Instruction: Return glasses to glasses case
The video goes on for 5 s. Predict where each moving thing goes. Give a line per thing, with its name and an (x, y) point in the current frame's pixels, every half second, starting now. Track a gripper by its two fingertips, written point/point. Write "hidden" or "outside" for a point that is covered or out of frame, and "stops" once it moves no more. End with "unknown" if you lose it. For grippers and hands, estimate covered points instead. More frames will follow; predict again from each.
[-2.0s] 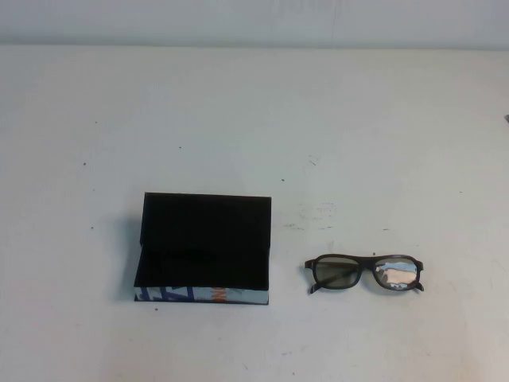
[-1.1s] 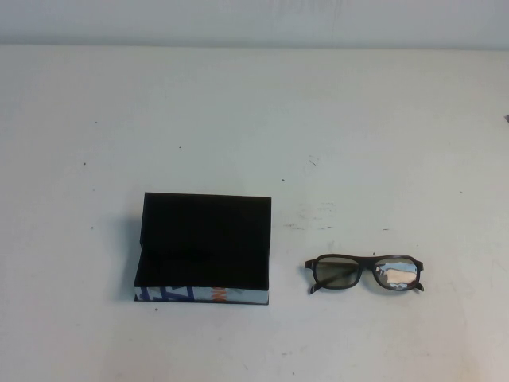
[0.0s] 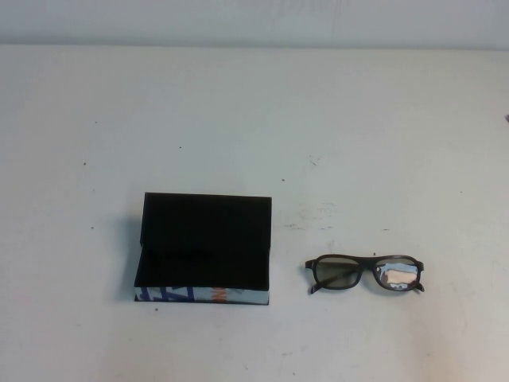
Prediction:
robot's right gripper: outside outside (490, 308)/(490, 308) (384, 301)/(384, 301) (382, 283)/(380, 264) (375, 283)/(371, 254) (368, 284)/(363, 256) (369, 291)/(363, 263) (369, 296)/(364, 269) (373, 297)/(369, 280) (379, 290)/(378, 287)

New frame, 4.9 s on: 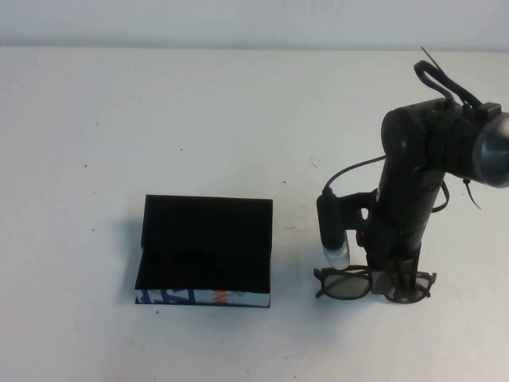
dark-framed glasses: (375, 284) (334, 254) (244, 263) (207, 268) (207, 266) (207, 273) stops
robot's right gripper: (377, 293)/(377, 289) (332, 259)/(332, 255) (222, 262)/(222, 257) (207, 271)/(207, 267) (211, 268)/(210, 264) (209, 278)/(209, 274) (209, 280)/(209, 276) (211, 284)/(210, 266) (229, 248)/(232, 229) (288, 225)/(288, 225) (275, 216)/(275, 216)

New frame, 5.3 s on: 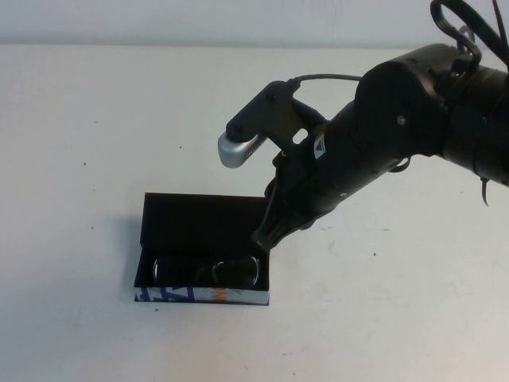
black glasses case: (204, 248) (204, 248) (204, 248) (204, 248) (204, 248) (204, 248) (204, 248) (206, 253) (207, 258) (205, 264) (202, 272)
robot's left gripper: outside outside (135, 336)/(135, 336) (195, 311)/(195, 311) (203, 314)/(203, 314) stops
robot's right gripper: (271, 217)/(271, 217) (263, 226)/(263, 226) (266, 237)/(266, 237) (266, 205)/(266, 205) (244, 187)/(244, 187) (219, 175)/(219, 175) (208, 189)/(208, 189) (212, 200)/(212, 200) (199, 199)/(199, 199) (193, 226)/(193, 226) (215, 273)/(215, 273)

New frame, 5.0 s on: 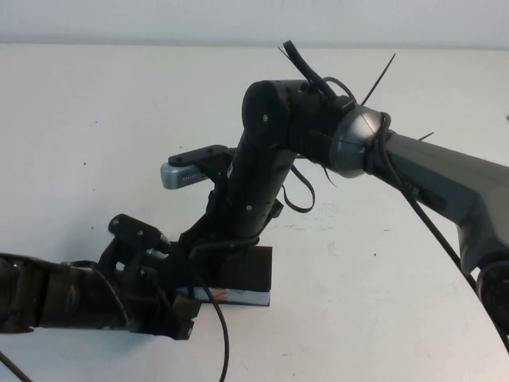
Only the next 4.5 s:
robot's left gripper: (204, 314)/(204, 314) (192, 317)/(192, 317) (147, 241)/(147, 241) outside outside outside outside outside outside outside
robot's right gripper: (215, 273)/(215, 273) (219, 273)/(219, 273) (253, 216)/(253, 216) (421, 306)/(421, 306) (475, 364)/(475, 364) (489, 306)/(489, 306) outside outside outside outside

